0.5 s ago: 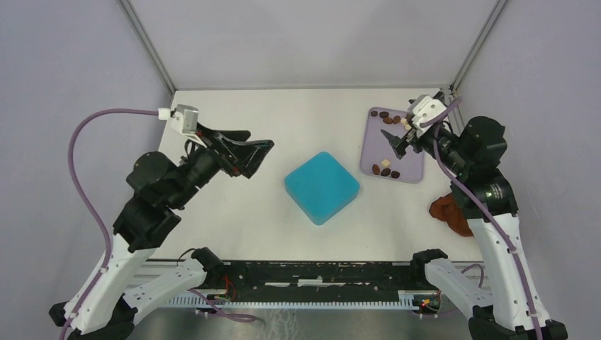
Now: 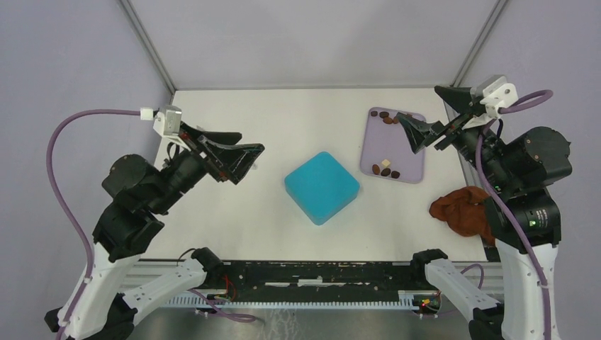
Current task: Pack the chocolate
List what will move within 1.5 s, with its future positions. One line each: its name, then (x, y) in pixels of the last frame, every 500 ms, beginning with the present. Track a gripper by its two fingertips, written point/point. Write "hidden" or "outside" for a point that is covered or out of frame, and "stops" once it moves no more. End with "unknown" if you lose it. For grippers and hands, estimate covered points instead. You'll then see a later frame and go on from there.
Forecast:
robot's left gripper: (245, 133)/(265, 143) (237, 138)/(256, 150) stops

